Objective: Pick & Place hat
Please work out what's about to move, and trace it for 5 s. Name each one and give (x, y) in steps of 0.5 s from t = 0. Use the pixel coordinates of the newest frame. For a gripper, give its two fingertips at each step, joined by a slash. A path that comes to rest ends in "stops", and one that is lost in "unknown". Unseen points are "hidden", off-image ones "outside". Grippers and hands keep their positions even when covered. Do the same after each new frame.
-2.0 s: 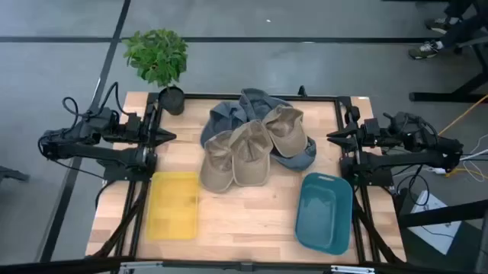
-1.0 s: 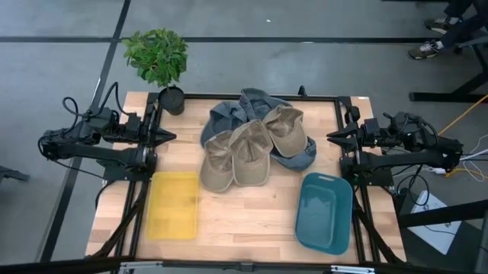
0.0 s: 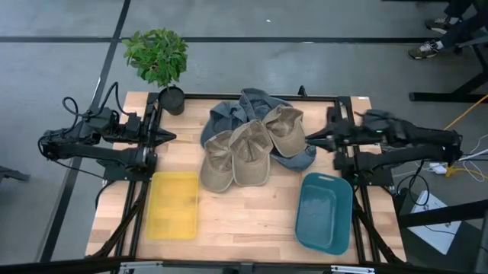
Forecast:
tan baseball cap: (251, 153) (251, 153) (251, 153) (251, 153) (251, 153) (250, 152) (249, 151) (239, 150) (228, 148) (224, 145) (223, 142)
robot's left gripper: (178, 137)/(178, 137) (178, 137)/(178, 138) (178, 137)/(178, 138) (178, 137)/(178, 138) (178, 137)/(178, 138) (178, 137)/(178, 137) (178, 137)/(178, 137) (178, 137)/(178, 137) (178, 137)/(178, 137) (177, 136)/(177, 136) (189, 131)/(189, 133)
robot's right gripper: (300, 143)/(300, 140) (265, 173)/(265, 170) (256, 189)/(255, 187) (256, 155)/(258, 148) (261, 133)/(267, 123) (261, 135)/(264, 130) (258, 124)/(259, 124) (243, 114)/(243, 114) (226, 126)/(226, 126) (227, 120)/(227, 120) (228, 116)/(228, 116)

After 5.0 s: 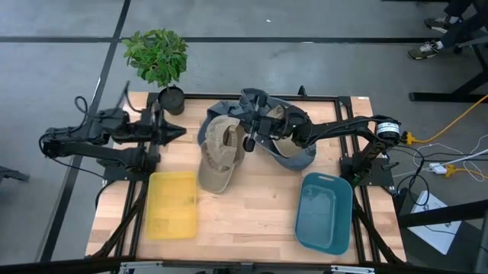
tan baseball cap: (223, 142) (223, 139) (221, 140) (220, 140) (219, 141) (214, 141) (209, 145) (204, 150) (208, 143) (217, 138) (219, 140)
robot's left gripper: (189, 131)/(189, 133) (206, 131)/(208, 141) (210, 128)/(214, 140) (215, 133)/(218, 141) (208, 133)/(209, 134) (201, 127)/(201, 128) (201, 130)/(201, 131) (193, 133)/(193, 134) (204, 121)/(204, 121) (213, 114)/(213, 115) (218, 115)/(218, 116)
robot's right gripper: (228, 116)/(228, 116) (228, 116)/(228, 116) (228, 120)/(228, 120) (228, 120)/(228, 120) (227, 117)/(228, 116) (228, 130)/(229, 120) (234, 129)/(237, 117) (230, 129)/(233, 117) (224, 132)/(226, 119) (223, 133)/(224, 119) (225, 129)/(227, 120)

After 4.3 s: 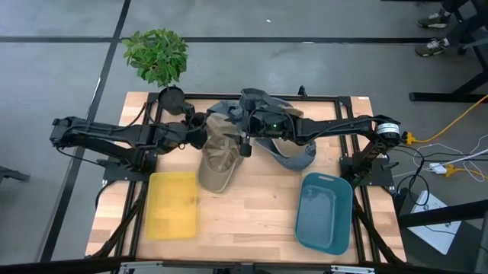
tan baseball cap: (217, 137) (218, 139) (220, 141) (223, 140) (226, 128) (226, 126) (226, 126) (225, 126) (223, 127) (219, 128) (218, 134)
robot's left gripper: (210, 114)/(210, 115) (217, 115)/(218, 116) (213, 120)/(213, 122) (204, 127)/(205, 129) (192, 112)/(200, 121) (208, 115)/(217, 127) (214, 112)/(223, 124) (218, 107)/(226, 118) (213, 108)/(218, 113) (210, 108)/(211, 109) (209, 121)/(209, 121)
robot's right gripper: (223, 133)/(225, 120) (223, 133)/(225, 120) (227, 121)/(228, 121) (236, 107)/(236, 106) (234, 103)/(234, 103) (234, 101)/(234, 101) (234, 101)/(234, 101) (231, 104)/(231, 104) (232, 106)/(232, 105) (234, 122)/(234, 121) (237, 140)/(237, 132)

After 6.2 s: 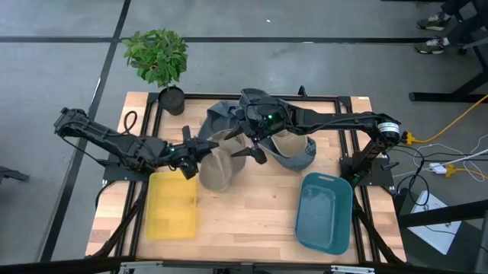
tan baseball cap: (223, 156) (225, 157) (227, 153) (228, 151) (233, 153) (257, 162) (286, 176) (298, 186) (301, 194) (316, 212) (325, 213)
robot's left gripper: (219, 145)/(219, 145) (221, 141)/(221, 142) (220, 135)/(221, 136) (209, 129)/(211, 134) (194, 120)/(200, 129) (196, 125)/(199, 134) (196, 123)/(199, 131) (200, 127)/(202, 135) (202, 131)/(204, 140) stops
robot's right gripper: (231, 155)/(225, 139) (231, 158)/(223, 142) (228, 153)/(226, 147) (228, 148)/(228, 147) (236, 150)/(236, 150) (256, 159)/(256, 159) (291, 168)/(291, 168) (296, 177)/(296, 177) (299, 188)/(300, 187) (316, 207)/(316, 207) (330, 207)/(331, 207)

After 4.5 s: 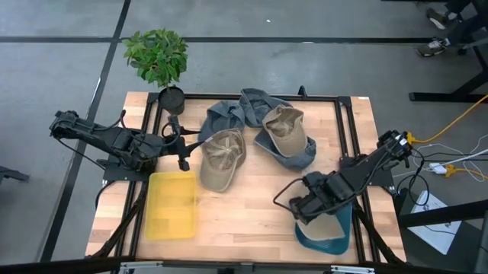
robot's right gripper: (316, 207)/(316, 207) (330, 207)/(331, 207) (325, 201)/(326, 201) (320, 205)/(330, 202) (286, 184)/(295, 176) (258, 177)/(261, 164) (249, 172)/(247, 162) (236, 171)/(233, 161) (234, 169)/(231, 161) (232, 171)/(230, 164) (230, 166)/(229, 163)

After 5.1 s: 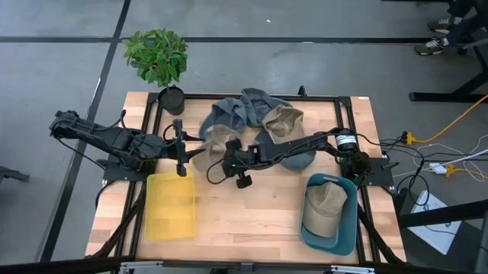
tan baseball cap: (217, 151) (219, 133) (223, 113) (219, 100) (213, 99) (214, 96) (217, 93) (217, 92) (217, 95) (220, 103) (222, 112)
robot's left gripper: (205, 141)/(205, 149) (204, 137)/(204, 145) (203, 139)/(203, 146) (205, 132)/(205, 141) (205, 117)/(206, 127) (203, 105)/(208, 115) (209, 110)/(213, 118) (208, 111)/(209, 112) (206, 110)/(207, 111) (204, 117)/(204, 118) (200, 119)/(201, 120)
robot's right gripper: (229, 164)/(228, 163) (223, 154)/(224, 153) (233, 118)/(234, 117) (226, 108)/(227, 107) (221, 108)/(221, 107) (225, 99)/(225, 98) (224, 95)/(225, 94) (225, 95)/(225, 94) (227, 96)/(228, 94) (238, 106)/(238, 104) (240, 108)/(243, 101)

